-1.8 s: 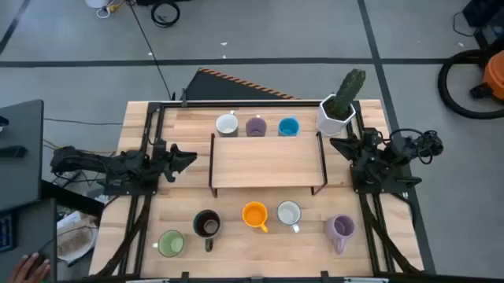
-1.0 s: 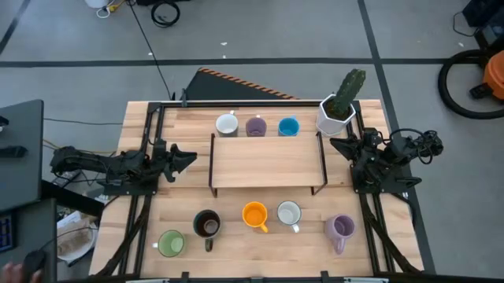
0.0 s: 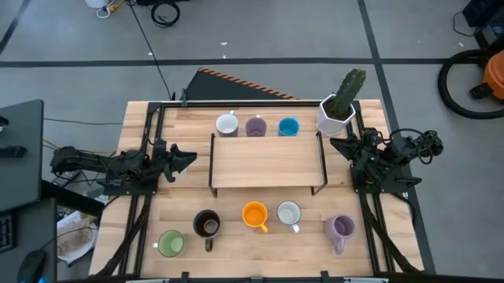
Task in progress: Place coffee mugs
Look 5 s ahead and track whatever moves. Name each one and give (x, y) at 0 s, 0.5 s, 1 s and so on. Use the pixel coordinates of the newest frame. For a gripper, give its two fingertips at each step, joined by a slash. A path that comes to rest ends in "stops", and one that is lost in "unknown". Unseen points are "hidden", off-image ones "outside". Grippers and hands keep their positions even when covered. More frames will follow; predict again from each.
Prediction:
robot's left gripper: (197, 155)/(197, 157) (197, 154)/(197, 157) (193, 144)/(193, 146) (191, 139)/(191, 141) (192, 143)/(193, 146) (189, 145)/(189, 150) (187, 144)/(188, 153) (187, 144)/(188, 154) (188, 148)/(188, 158) stops
robot's right gripper: (330, 142)/(329, 139) (330, 141)/(329, 139) (333, 138)/(333, 135) (331, 146)/(330, 142) (309, 155)/(310, 150) (291, 171)/(292, 165) (287, 187)/(288, 180) (308, 216)/(314, 207) (336, 232)/(345, 228) (333, 232)/(342, 228) (331, 232)/(335, 229)

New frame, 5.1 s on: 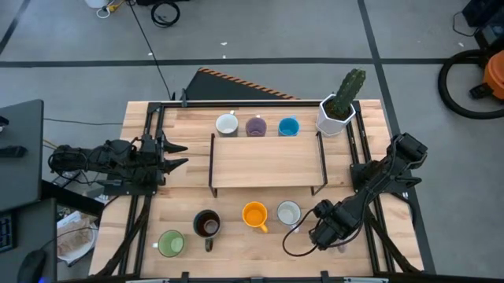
tall lavender mug: (339, 232) (328, 213) (316, 193) (310, 179) (310, 174) (310, 171) (310, 170) (306, 168) (302, 167) stops
robot's left gripper: (189, 149)/(189, 159) (189, 149)/(189, 159) (189, 149)/(189, 159) (186, 148)/(187, 158) (191, 151)/(191, 160) (192, 150)/(193, 160) (192, 150)/(193, 160) (194, 147)/(195, 157) (198, 144)/(200, 154) (229, 144)/(230, 154) (264, 154)/(264, 165)
robot's right gripper: (332, 232)/(334, 231) (326, 228)/(327, 227) (301, 200)/(302, 199) (301, 179)/(302, 178) (301, 175)/(302, 174) (300, 176)/(301, 175) (298, 177)/(302, 172) (286, 155)/(292, 146) (288, 139)/(294, 131) (294, 121)/(299, 114) (296, 111)/(300, 104)

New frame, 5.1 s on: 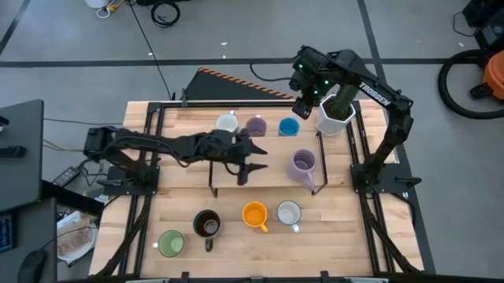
robot's left gripper: (269, 156)/(269, 168) (288, 158)/(290, 171) (292, 157)/(294, 170) (293, 148)/(294, 161) (289, 150)/(289, 164) (267, 160)/(268, 174) (236, 149)/(238, 163) (212, 133)/(216, 145) (200, 128)/(205, 140) stops
robot's right gripper: (297, 109)/(301, 102) (300, 110)/(303, 103) (300, 111)/(303, 104) (300, 111)/(303, 104) (295, 108)/(298, 101) (287, 113)/(290, 106) (283, 112)/(287, 103) (283, 119)/(286, 109) (282, 118)/(283, 108) (284, 122)/(285, 113) (285, 123)/(285, 117)

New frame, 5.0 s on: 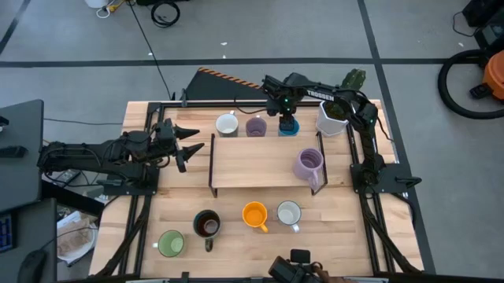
blue mug: (288, 128) (287, 127) (287, 126) (291, 121) (296, 119) (302, 122) (307, 126) (304, 132) (301, 138) stops
robot's left gripper: (201, 131)/(205, 143) (201, 131)/(205, 143) (201, 131)/(205, 143) (200, 131)/(205, 143) (200, 131)/(205, 143) (200, 129)/(204, 141) (201, 130)/(205, 142) (212, 141)/(215, 153) (227, 144)/(229, 156) (244, 151)/(245, 164) (260, 149)/(262, 162)
robot's right gripper: (285, 123)/(285, 117) (286, 121)/(286, 120) (287, 117)/(287, 117) (291, 113)/(291, 113) (296, 102)/(296, 102) (300, 98)/(301, 97) (308, 117)/(308, 117) (302, 124)/(302, 123) (300, 128)/(300, 127) (300, 128)/(300, 128) (303, 131)/(303, 131)

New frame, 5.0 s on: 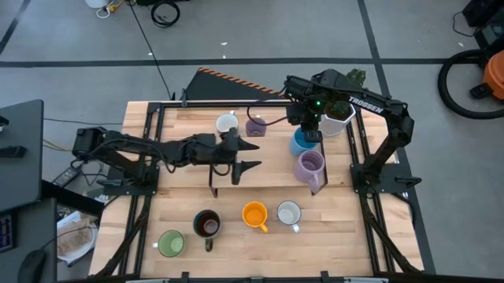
robot's left gripper: (260, 149)/(262, 162) (268, 146)/(271, 158) (268, 147)/(269, 160) (248, 123)/(251, 134) (233, 111)/(237, 120) (226, 110)/(230, 118) (233, 114)/(238, 120) (234, 119)/(240, 127) (235, 125)/(241, 132) (237, 129)/(238, 131) (238, 130)/(239, 130)
robot's right gripper: (303, 131)/(303, 131) (303, 133)/(302, 129) (300, 126)/(299, 120) (288, 113)/(288, 107) (293, 115)/(294, 109) (293, 116)/(293, 112) (292, 118)/(292, 114) (292, 120)/(292, 116) (290, 127)/(291, 123) stops

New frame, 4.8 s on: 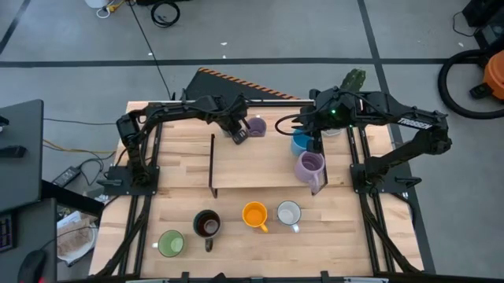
grey mug with white interior and handle: (228, 126) (232, 119) (236, 112) (254, 127) (260, 141) stops
robot's left gripper: (238, 129)/(238, 130) (240, 126)/(240, 127) (239, 114)/(240, 115) (253, 131)/(253, 131) (258, 145)/(258, 145) (260, 147)/(260, 148) (262, 144)/(263, 148) (266, 140)/(266, 147) (254, 127)/(254, 134) (254, 126)/(254, 133) (244, 125)/(245, 132)
robot's right gripper: (292, 127)/(292, 123) (292, 127)/(292, 123) (296, 125)/(296, 121) (301, 124)/(302, 120) (302, 123)/(303, 119) (302, 124)/(303, 120) (302, 125)/(302, 121) (293, 134)/(293, 130) (282, 140)/(281, 135) (285, 143)/(285, 136) (285, 145)/(285, 137)

